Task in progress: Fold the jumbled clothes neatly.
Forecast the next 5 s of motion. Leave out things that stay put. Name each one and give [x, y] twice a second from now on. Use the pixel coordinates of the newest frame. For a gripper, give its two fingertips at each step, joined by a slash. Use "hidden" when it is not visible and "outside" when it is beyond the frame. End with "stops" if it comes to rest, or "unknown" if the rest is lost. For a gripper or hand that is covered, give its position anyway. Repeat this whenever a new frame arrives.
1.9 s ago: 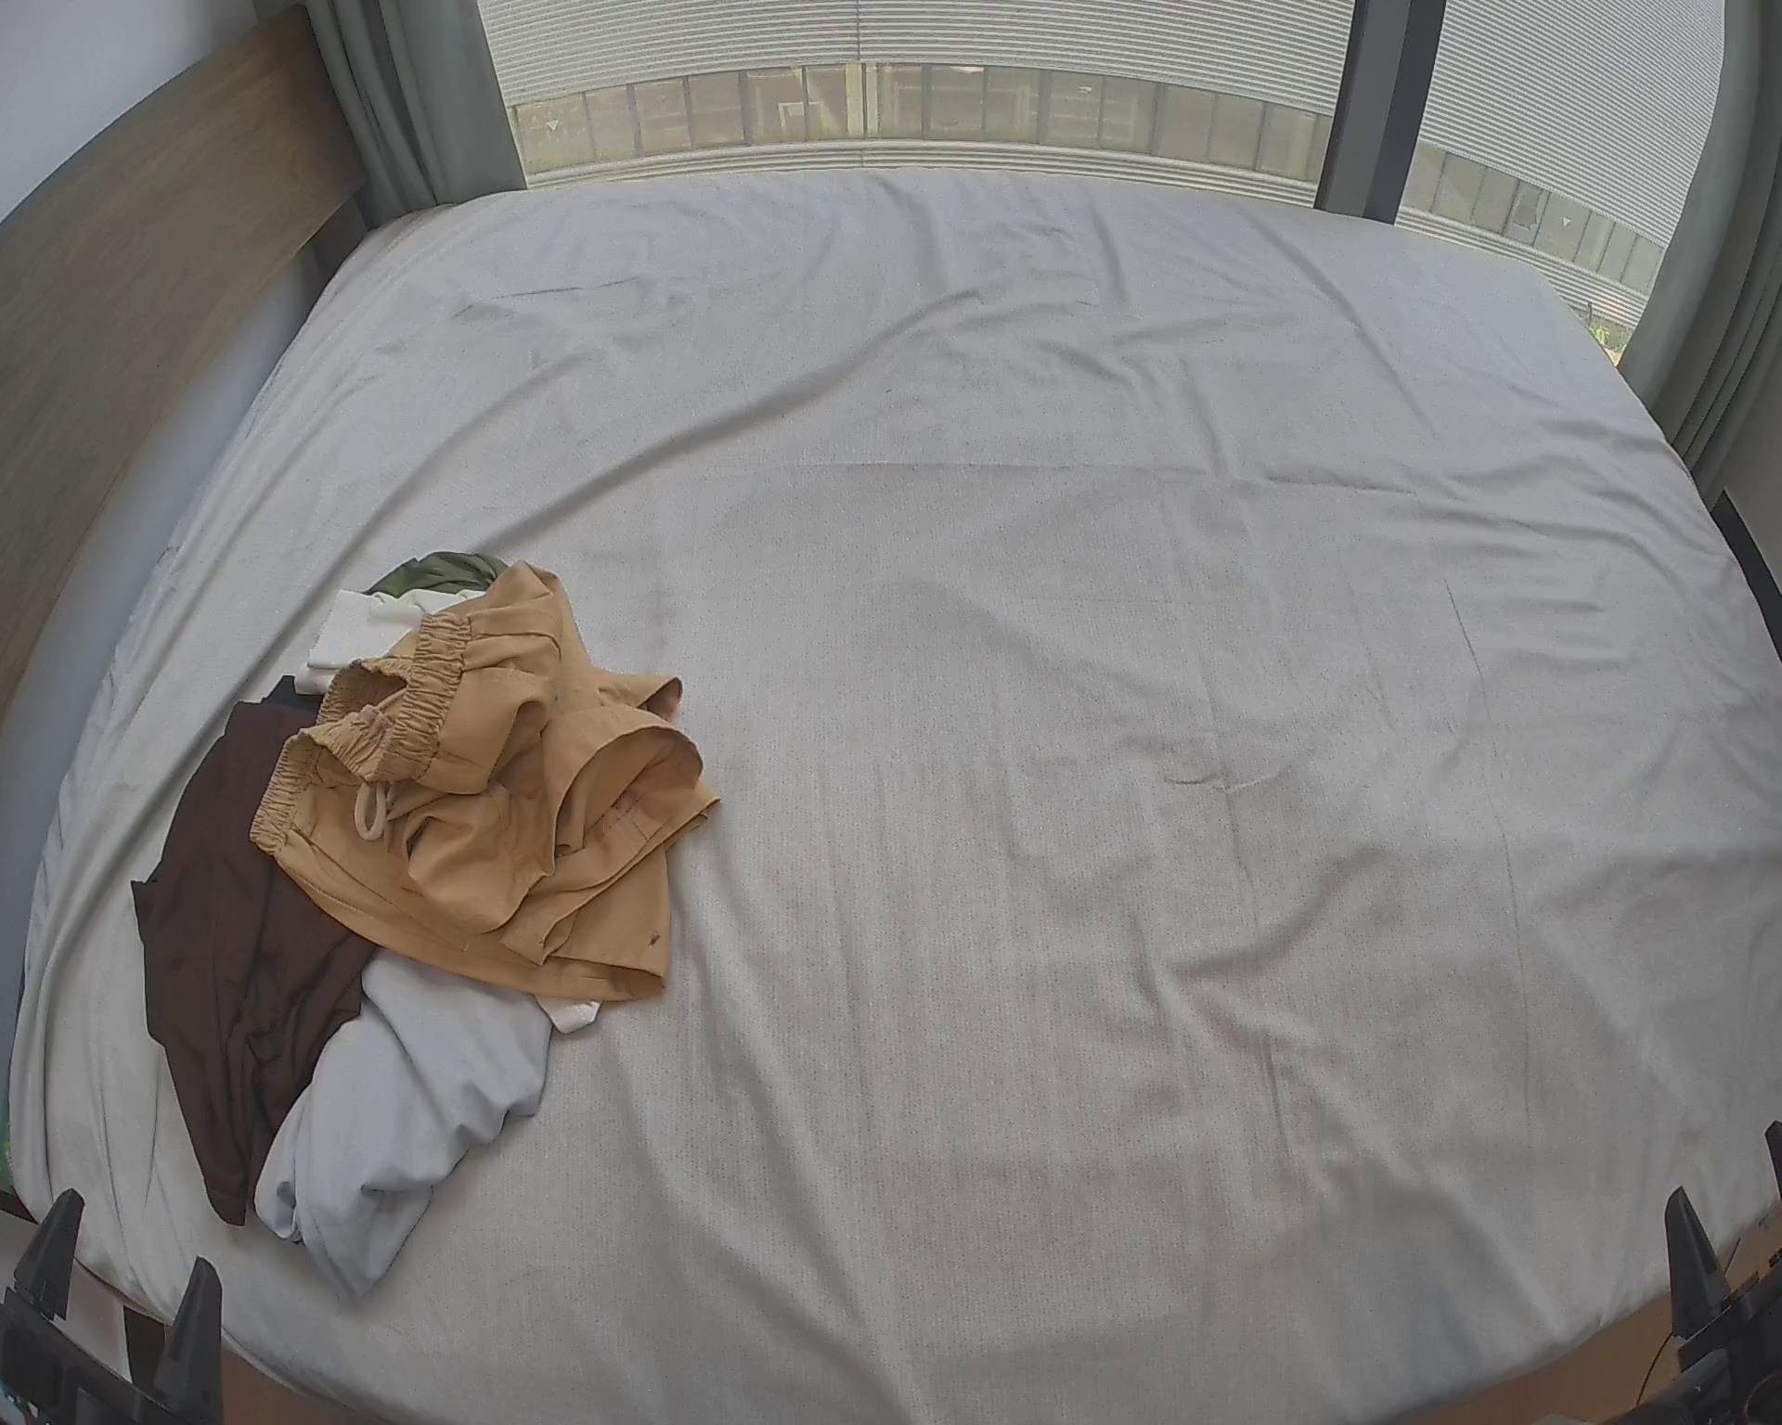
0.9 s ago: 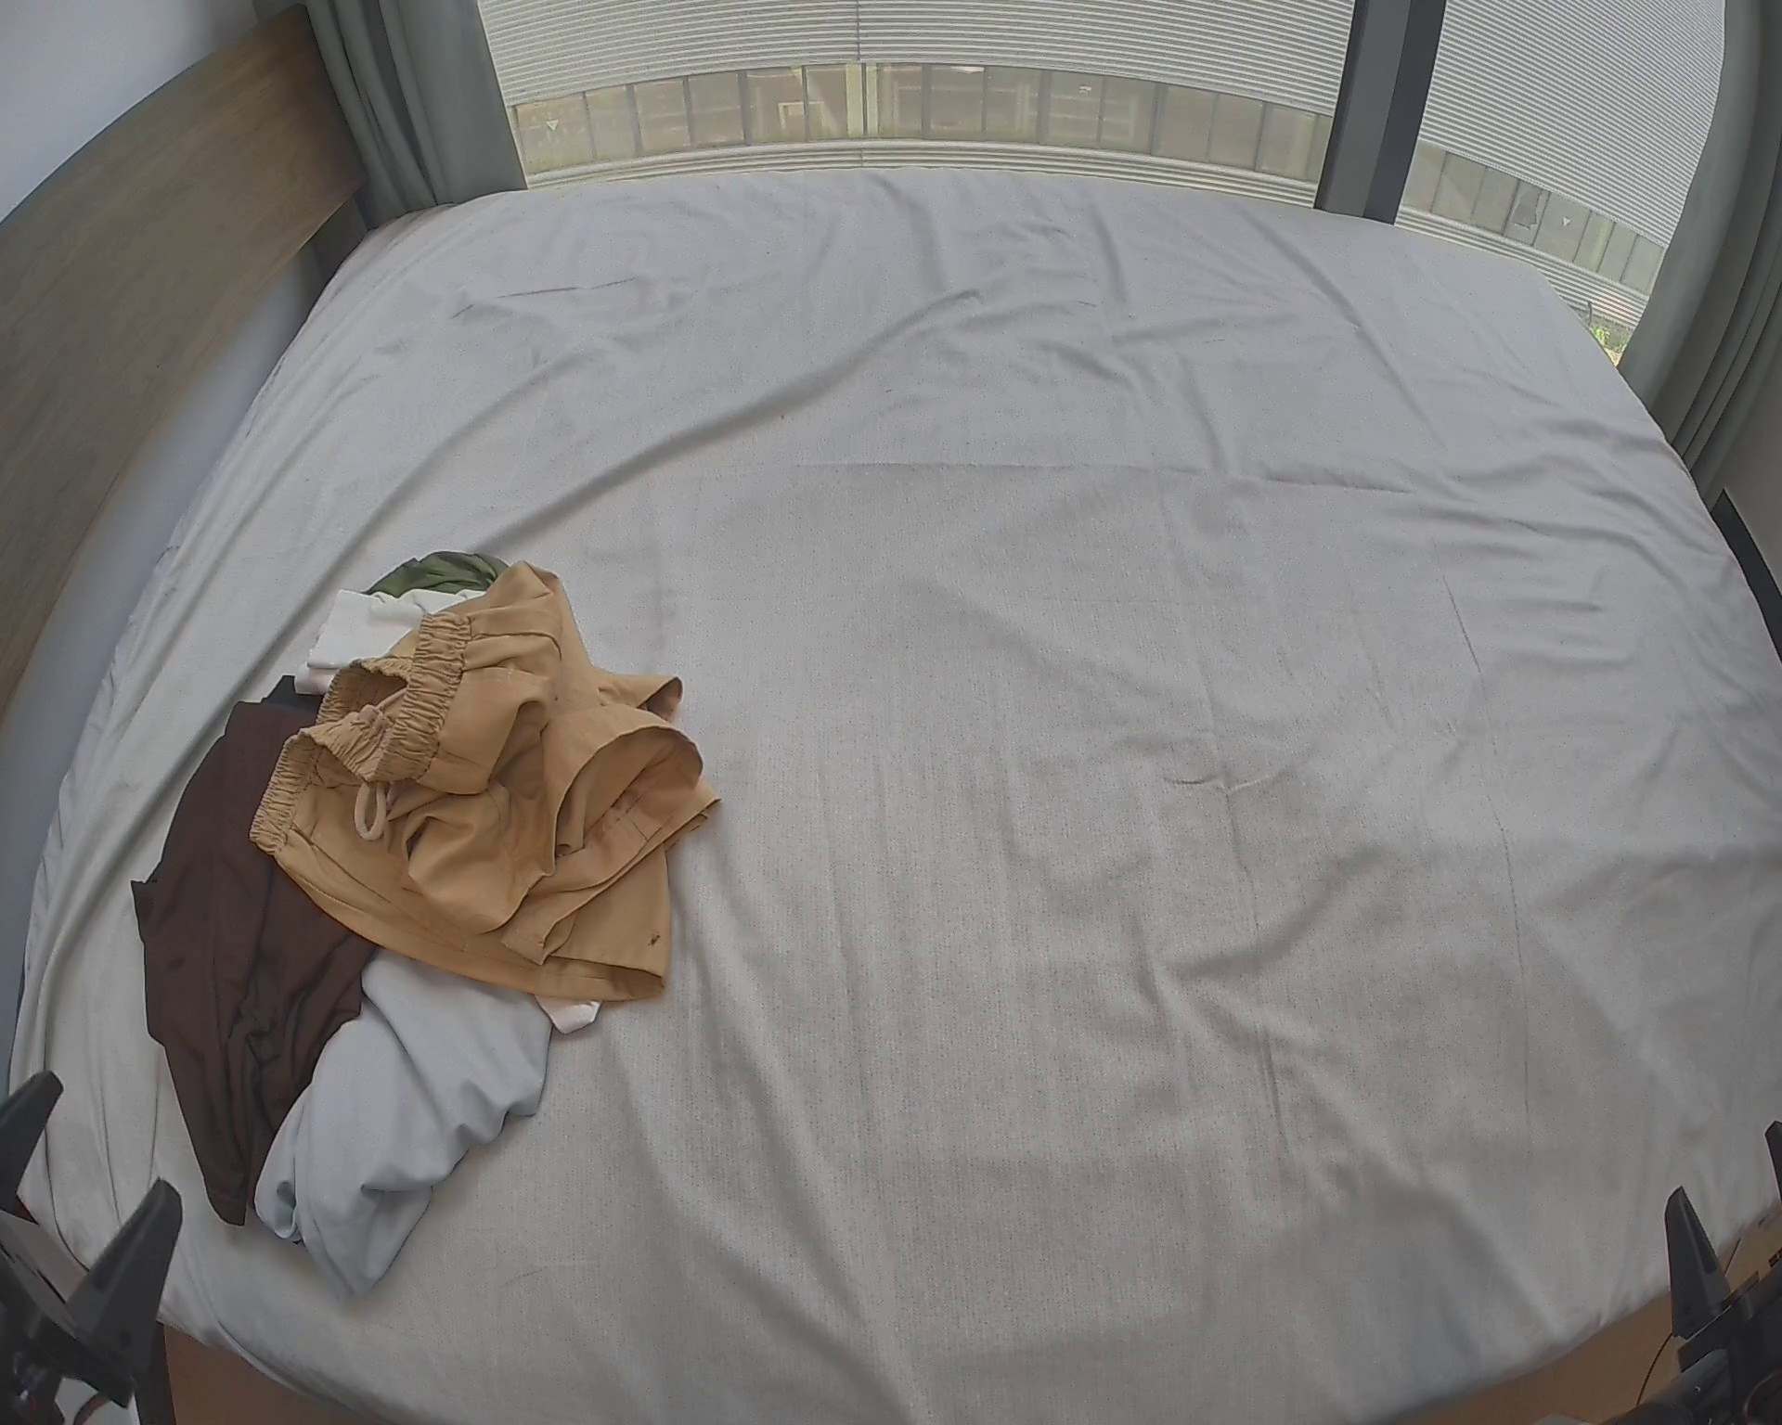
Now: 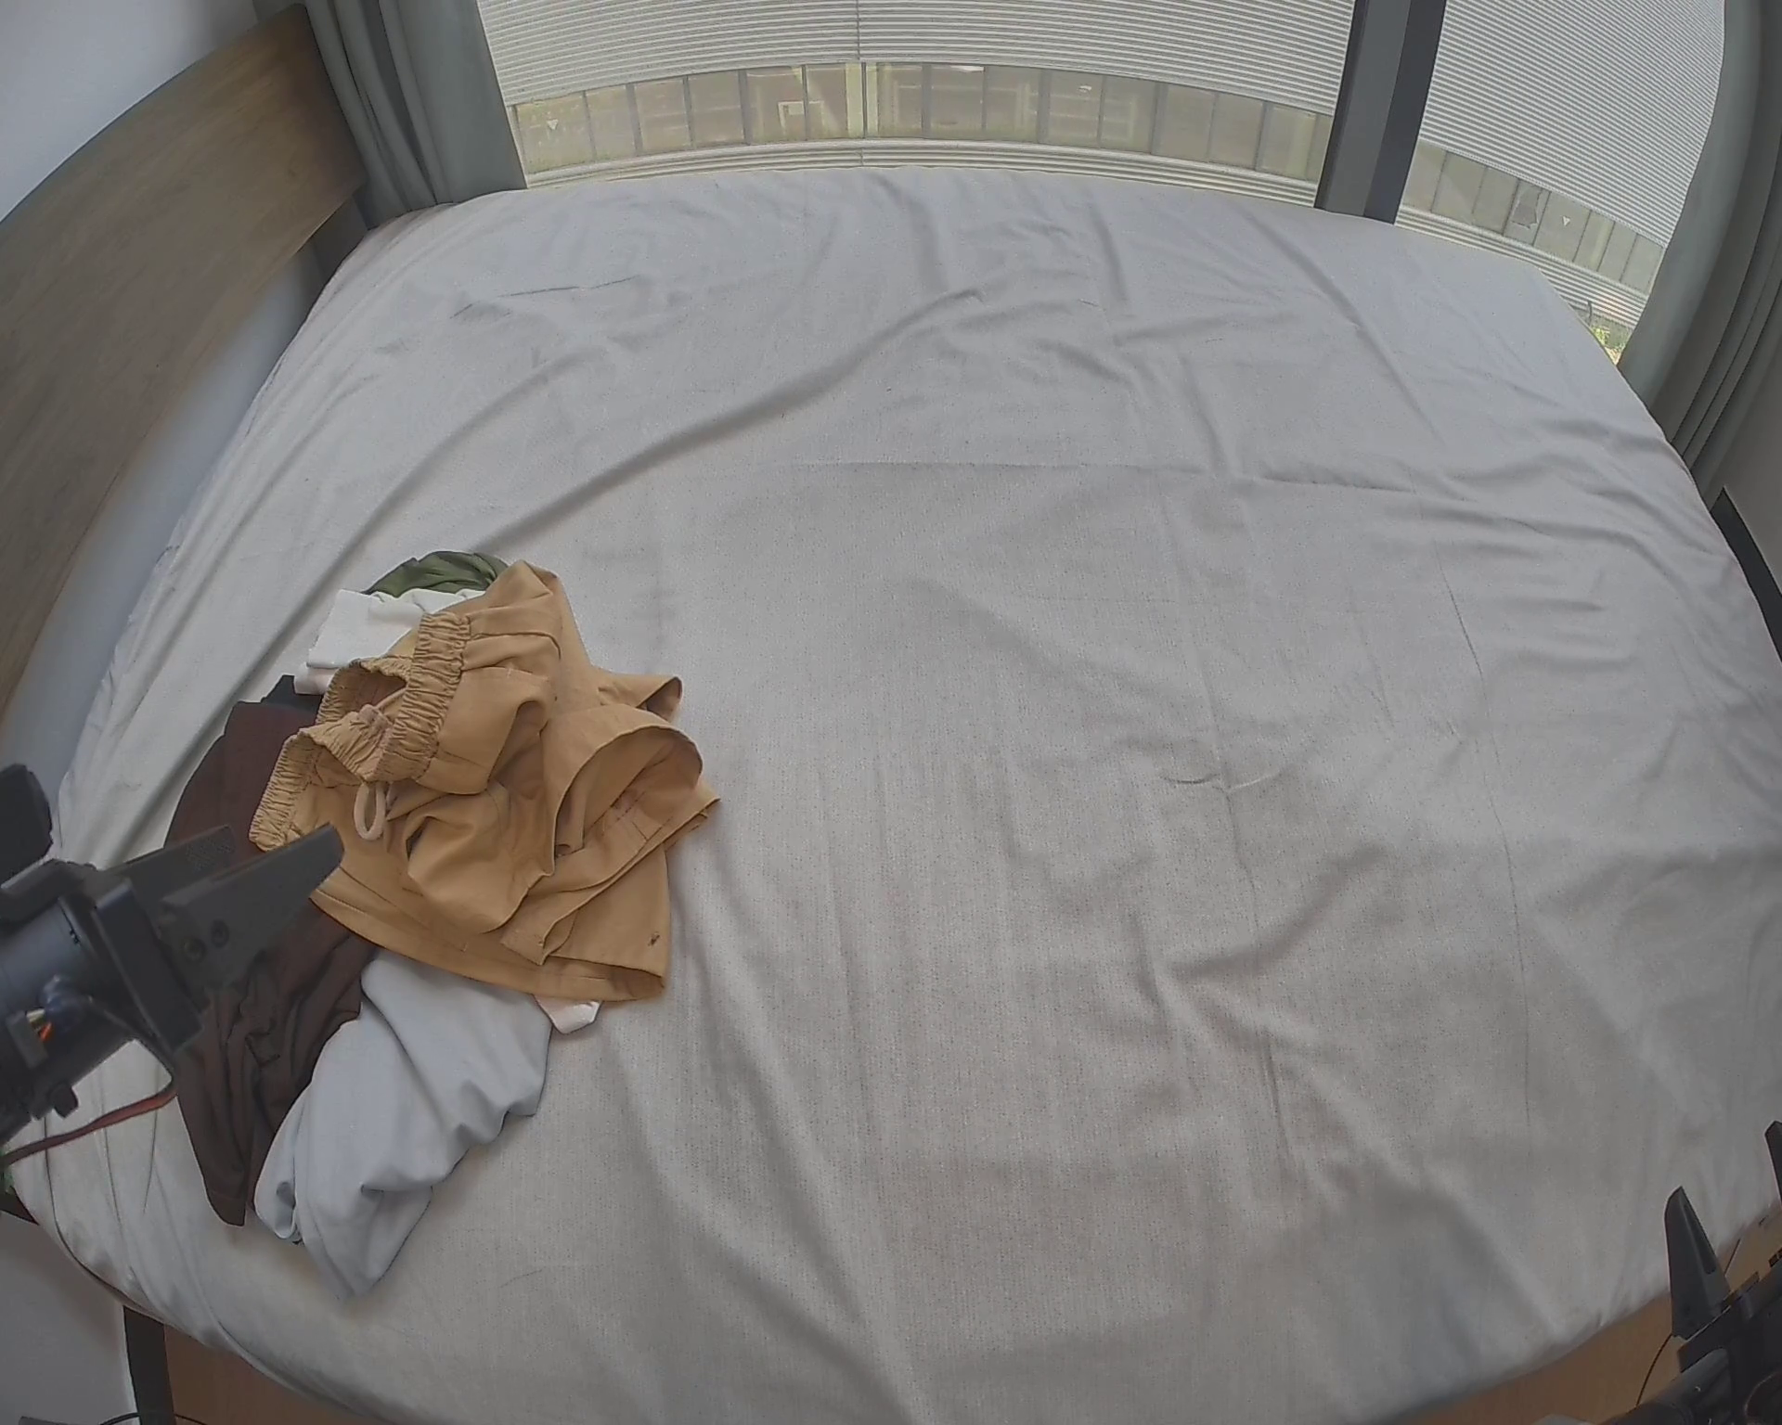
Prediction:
robot's left gripper: [228, 830]/[326, 834] [288, 724]/[386, 702] [362, 686]/[452, 652] [399, 673]/[484, 634] [439, 661]/[519, 616] [459, 660]/[539, 617] [498, 647]/[502, 645] [482, 659]/[545, 634] [491, 669]/[534, 654] [515, 657]/[520, 655] [540, 587]/[544, 586]

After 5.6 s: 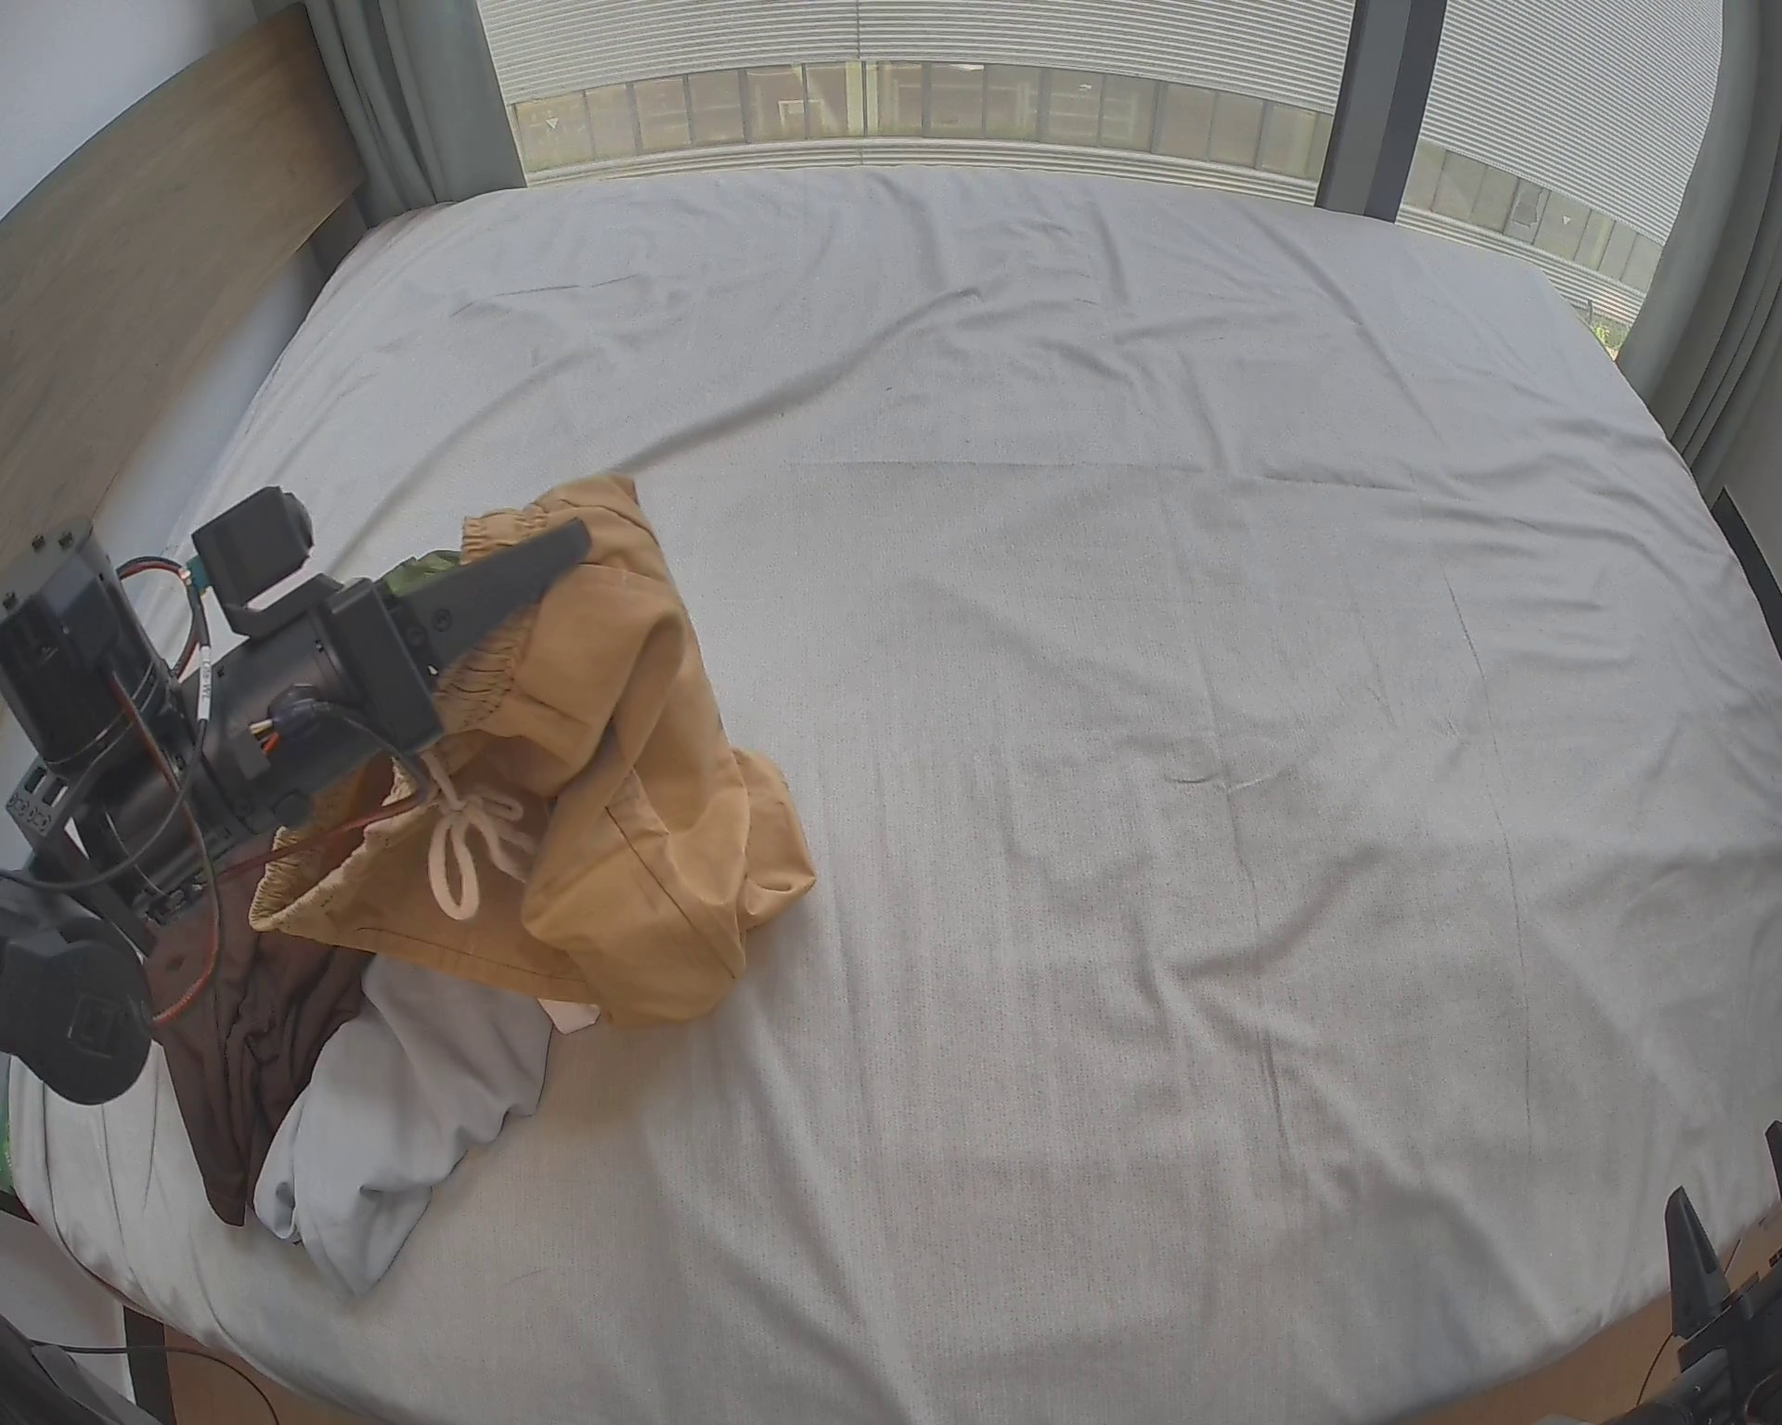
tan drawstring shorts: [560, 782] [657, 738] [772, 655] [860, 616] [894, 677] [885, 757] [887, 791] [884, 769] [880, 737] stops
robot's left gripper: [571, 530]/[575, 529] [740, 384]/[746, 383] [813, 243]/[819, 240] [875, 73]/[881, 65] [871, 299]/[877, 295] [853, 403]/[858, 403] [853, 459]/[858, 459] [828, 416]/[834, 415] [817, 328]/[823, 326] [821, 322]/[827, 320] [809, 349]/[815, 347]
robot's right gripper: [1686, 1182]/[1777, 1121] [1685, 1183]/[1776, 1121] [1685, 1183]/[1776, 1121] [1685, 1183]/[1777, 1121] [1685, 1183]/[1776, 1121] [1685, 1183]/[1777, 1121] [1686, 1183]/[1777, 1121] [1701, 1168]/outside outside [1676, 891]/[1665, 847] [1419, 829]/[1459, 809]

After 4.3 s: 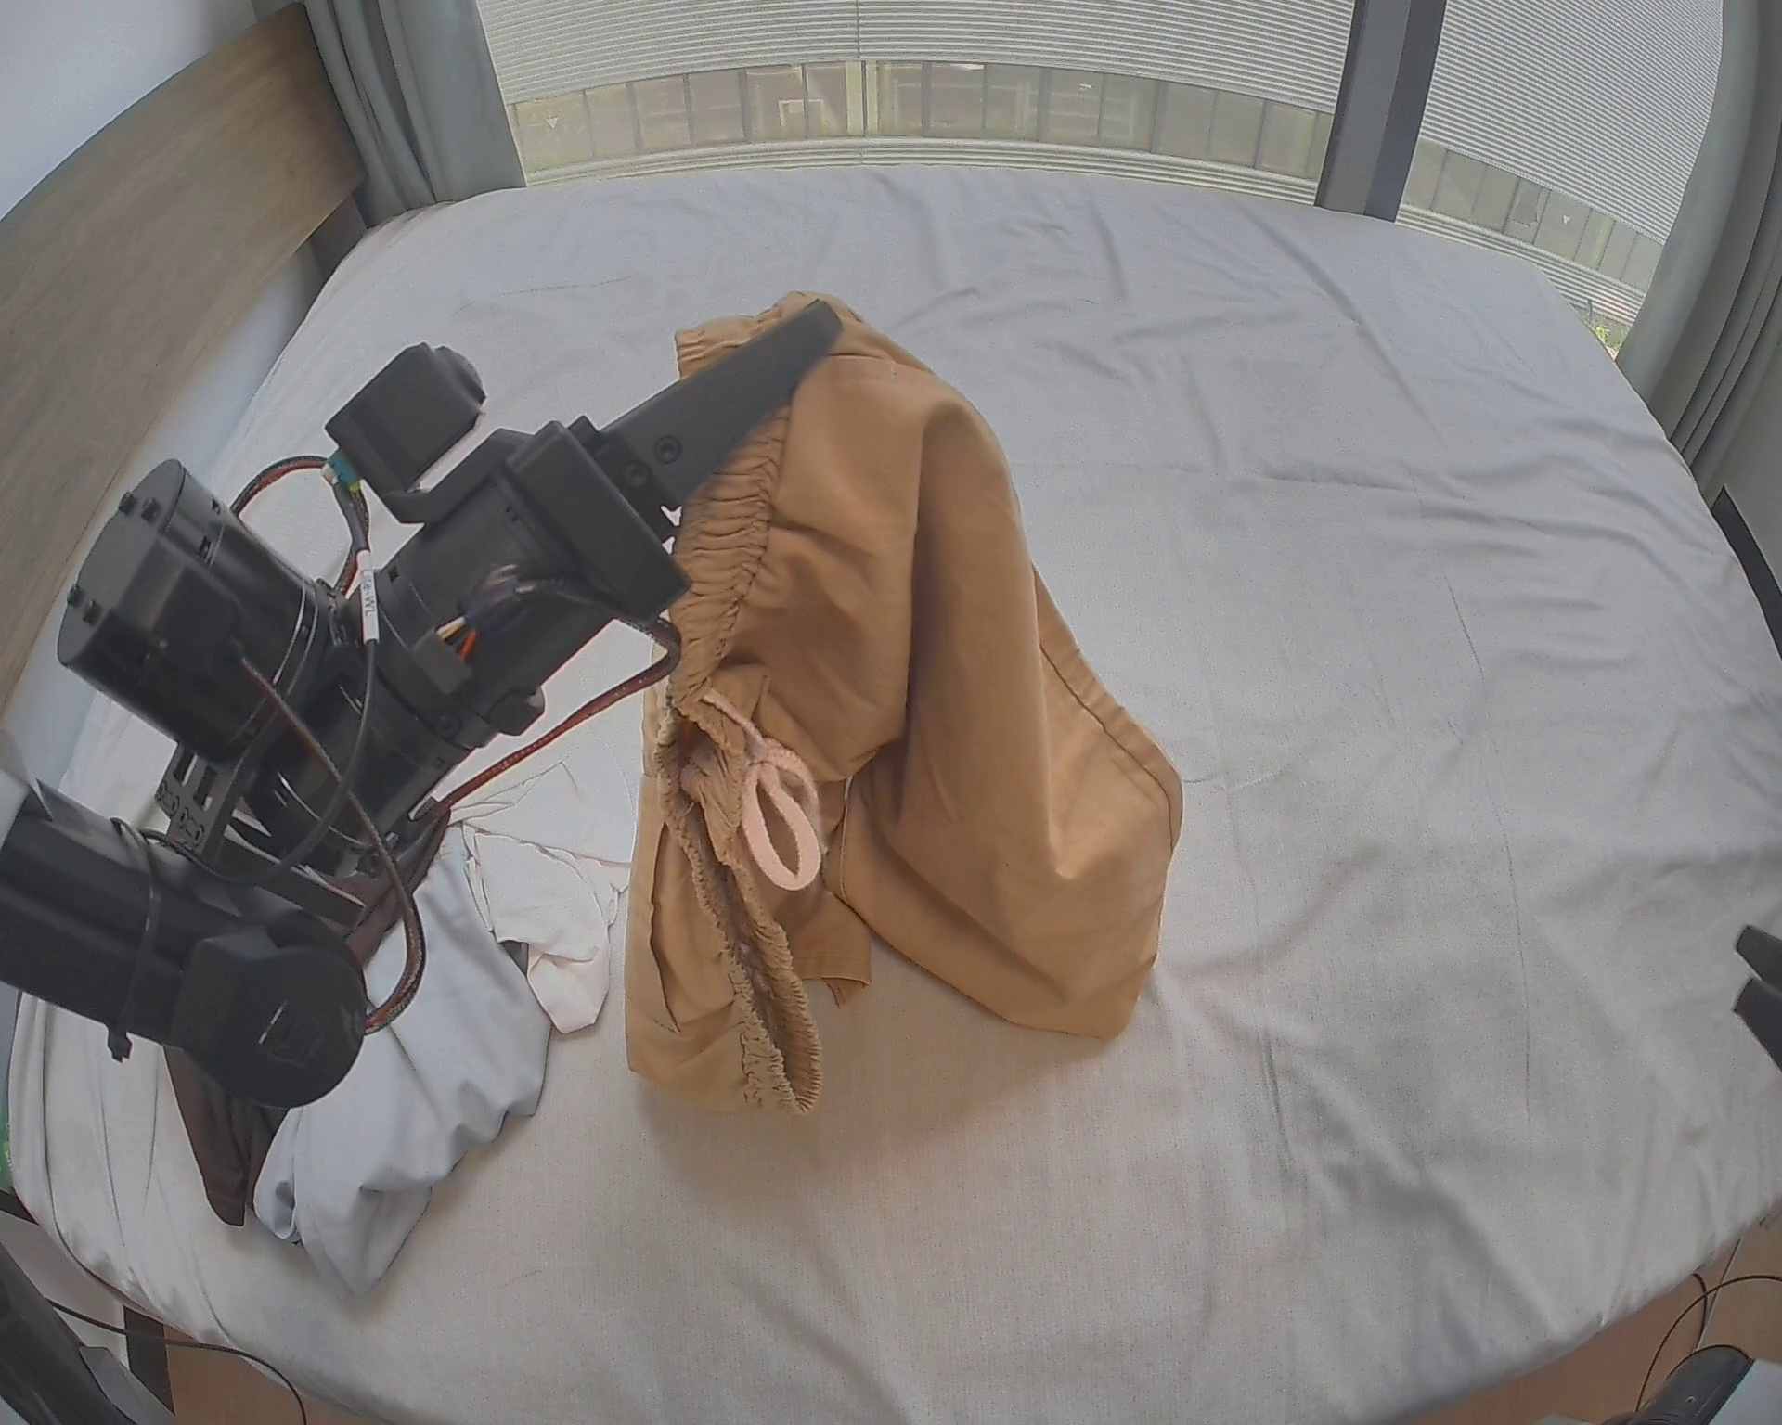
tan drawstring shorts: [880, 724] [877, 730] [870, 732] [853, 718] [846, 706] [836, 695] [825, 688] [817, 691] [811, 695] [816, 705] [821, 715]
robot's left gripper: [817, 315]/[823, 312] [820, 349]/[827, 347] [794, 336]/[800, 334] [745, 311]/[751, 309] [730, 295]/[736, 292] [697, 277]/[702, 275] [684, 273]/[690, 270] [645, 276]/[650, 273] [642, 293]/[647, 291] stops
robot's right gripper: [1751, 975]/[1749, 926] [1517, 837]/[1529, 806] [1311, 843]/[1375, 828] [1207, 893]/[1281, 895] [1126, 923]/[1203, 941] [1085, 927]/[1162, 946] [1050, 880]/[1111, 896] [1044, 879]/[1095, 898] [1104, 779]/[1144, 805] [1111, 759]/[1151, 790] [1132, 789]/[1134, 791]

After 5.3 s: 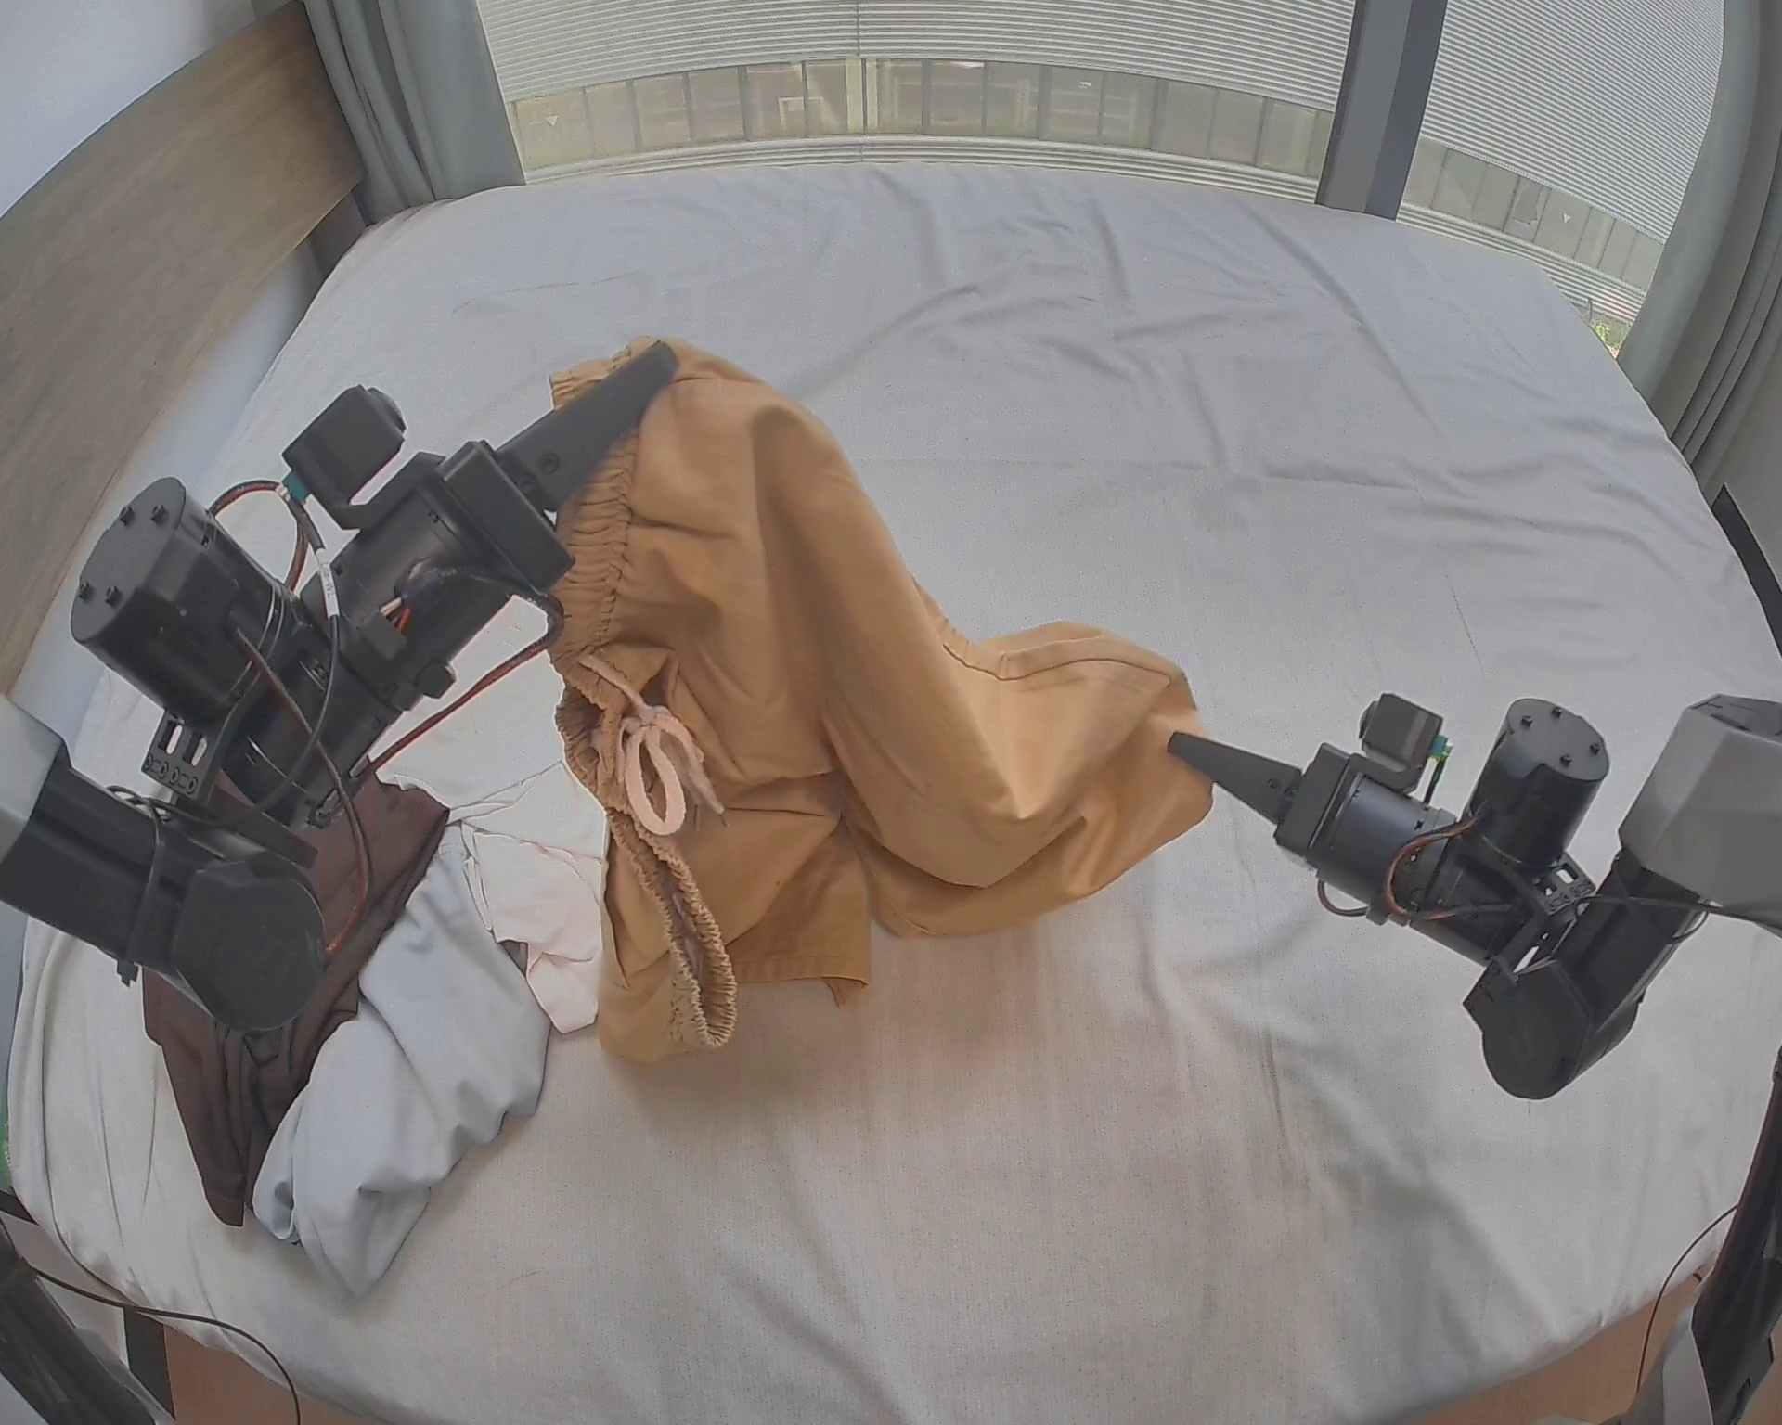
tan drawstring shorts: [824, 721] [836, 746] [848, 770] [857, 785] [861, 784] [864, 781] [868, 775] [865, 751] [876, 721] [890, 678] [917, 631]
robot's left gripper: [657, 359]/[662, 357] [677, 509]/[682, 508] [670, 529]/[675, 528] [656, 511]/[661, 510] [657, 508]/[662, 507] [656, 505]/[662, 504] [657, 507]/[662, 506] [648, 452]/[653, 451] [637, 444]/[642, 443] [610, 421]/[614, 421] [588, 390]/[592, 390]
robot's right gripper: [1178, 733]/[1180, 735] [1266, 593]/[1267, 594] [1174, 846]/[1177, 846] [1109, 991]/[1155, 967] [1099, 930]/[1154, 916] [1139, 815]/[1191, 830] [1154, 757]/[1160, 759] [1200, 757]/[1203, 754] [1257, 646]/[1260, 644] [1293, 539]/[1296, 539] [1405, 397]/[1408, 398]

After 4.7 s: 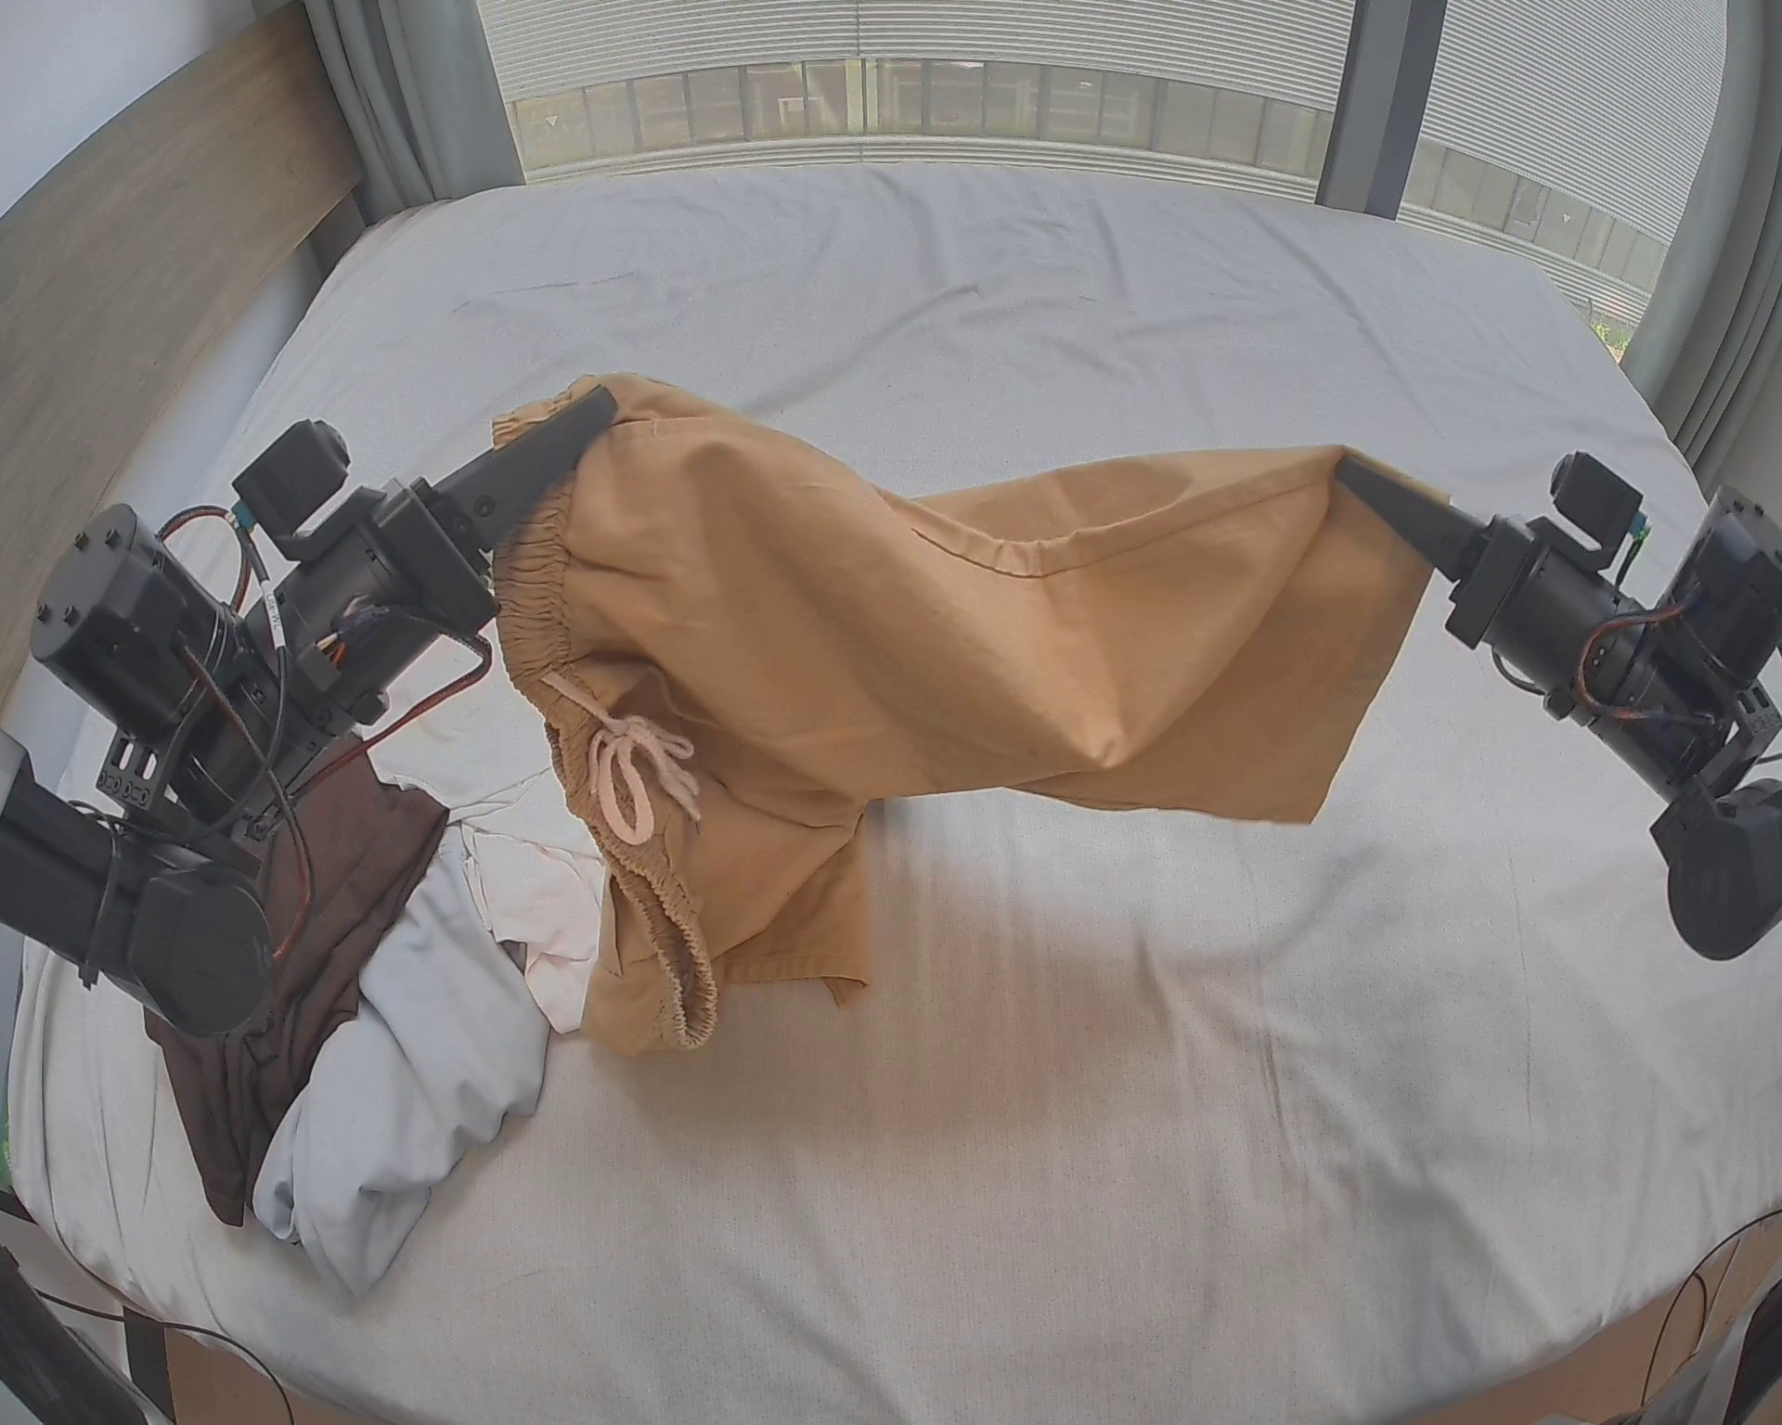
tan drawstring shorts: [897, 654] [930, 616] [937, 618] [914, 639] [901, 664] [897, 696] [883, 690] [871, 668] stops
robot's left gripper: [598, 400]/[602, 399] [575, 393]/[579, 392] [536, 419]/[540, 418] [528, 415]/[532, 415] [524, 413]/[528, 412] [511, 514]/[514, 516] [444, 500]/[445, 502] [442, 471]/[444, 472] [509, 450]/[513, 449] [564, 469]/[569, 468] [577, 447]/[582, 445]
robot's right gripper: [1347, 458]/[1349, 459] [1434, 368]/[1437, 369] [1470, 400]/[1472, 401] [1418, 483]/[1420, 483] [1414, 498]/[1416, 499] [1425, 536]/[1428, 537] [1472, 548]/[1474, 548] [1436, 531]/[1438, 531] [1358, 488]/[1361, 488] [1313, 487]/[1316, 487] [1283, 480]/[1287, 480]

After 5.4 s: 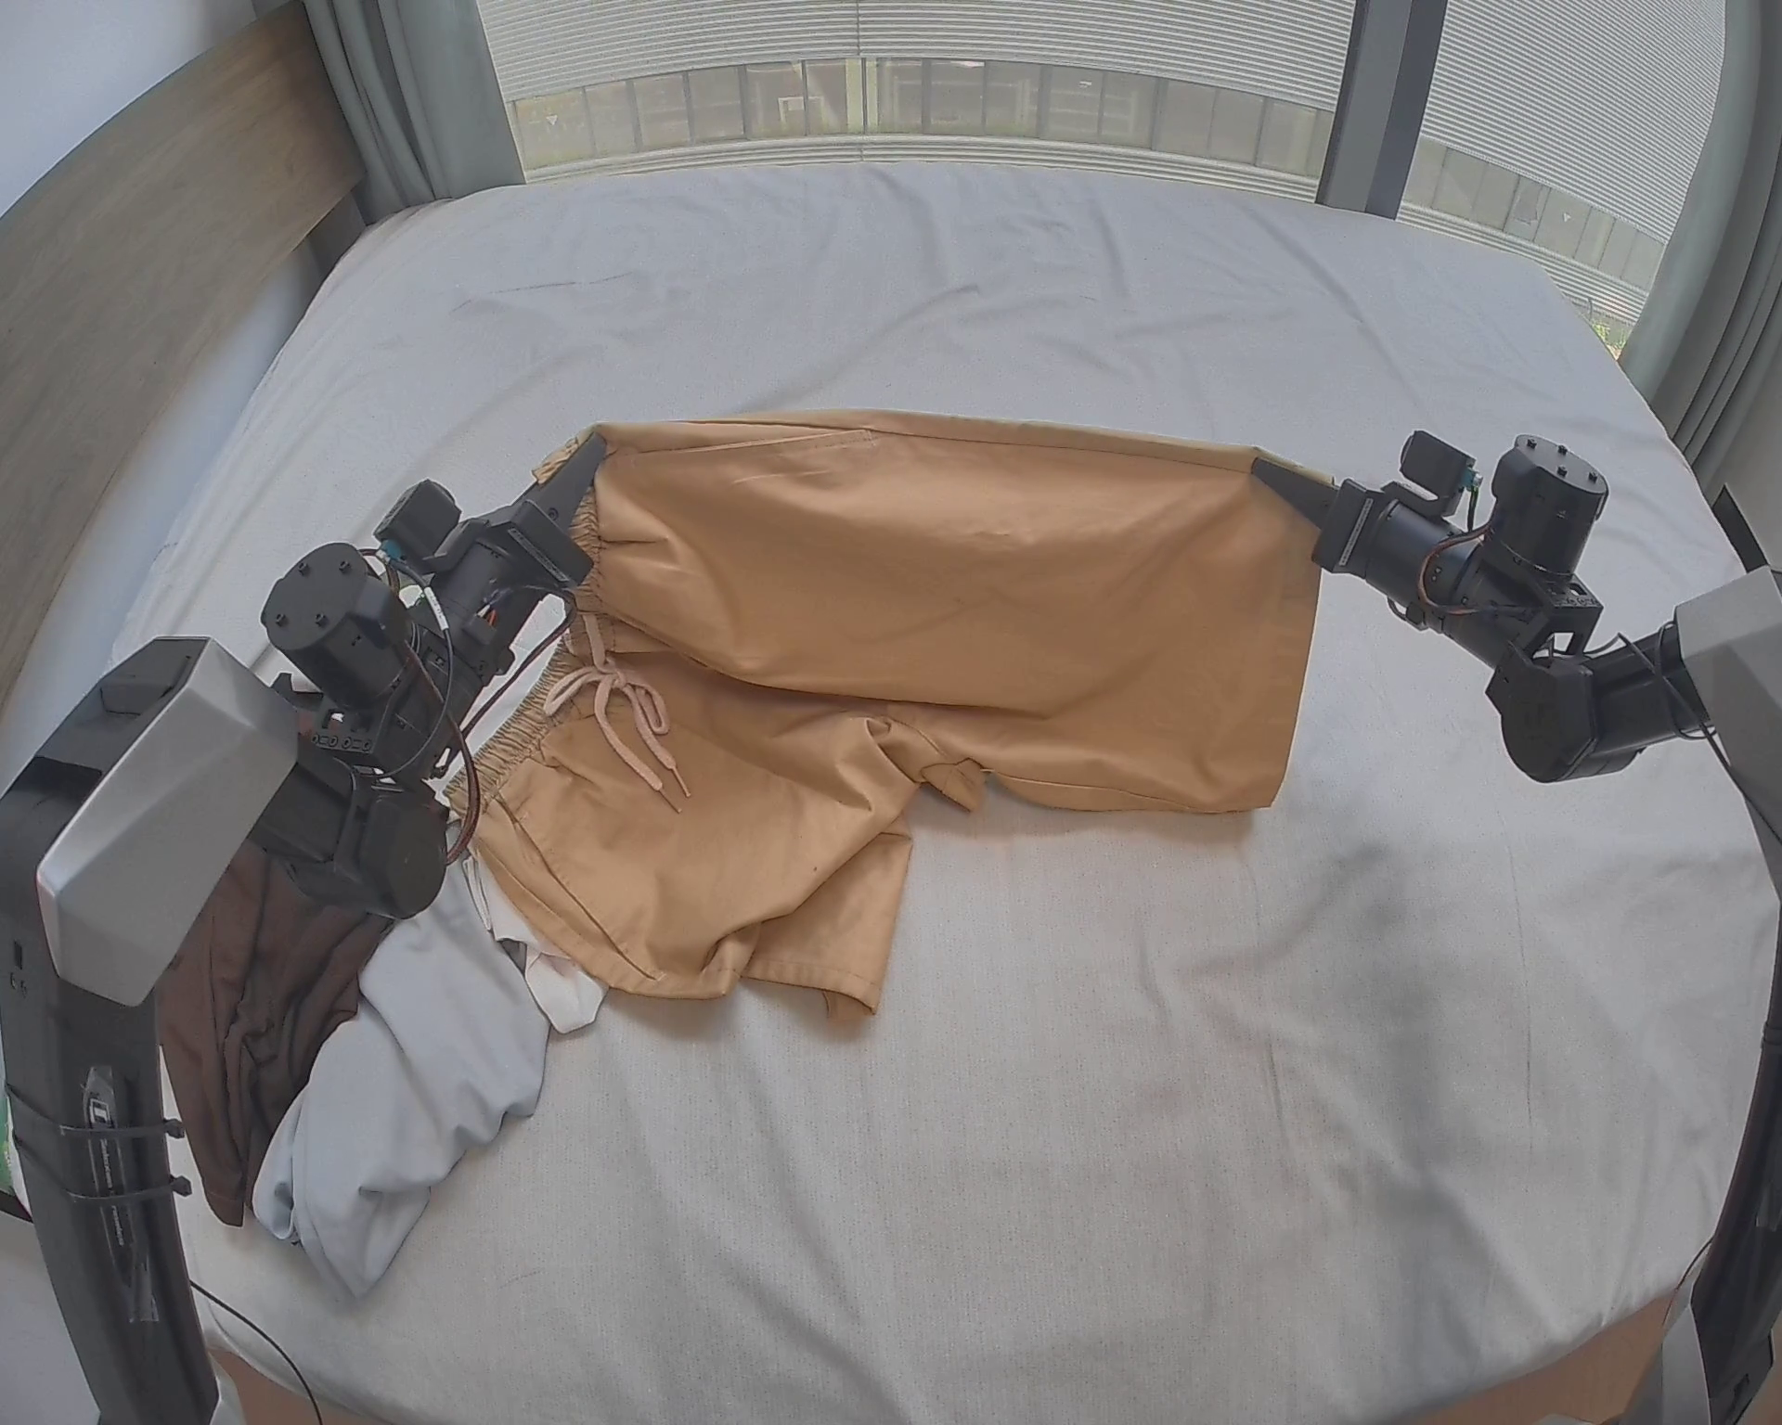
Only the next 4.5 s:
tan drawstring shorts: [866, 665] [858, 671] [855, 674] [845, 704] [844, 710] stops
robot's left gripper: [590, 446]/[595, 444] [593, 457]/[598, 455] [591, 458]/[610, 450] [567, 485]/[649, 454] [550, 588]/[632, 576] [546, 649]/[626, 665] [573, 679]/[658, 704] [586, 684]/[671, 710] stops
robot's right gripper: [1262, 459]/[1265, 460] [1240, 467]/[1244, 468] [1234, 477]/[1242, 479] [1190, 475]/[1268, 490] [1116, 623]/[1202, 625] [947, 828]/[1045, 805] [882, 885]/[983, 871] [848, 905]/[939, 895] [867, 906]/[872, 906] [902, 940]/[907, 940]

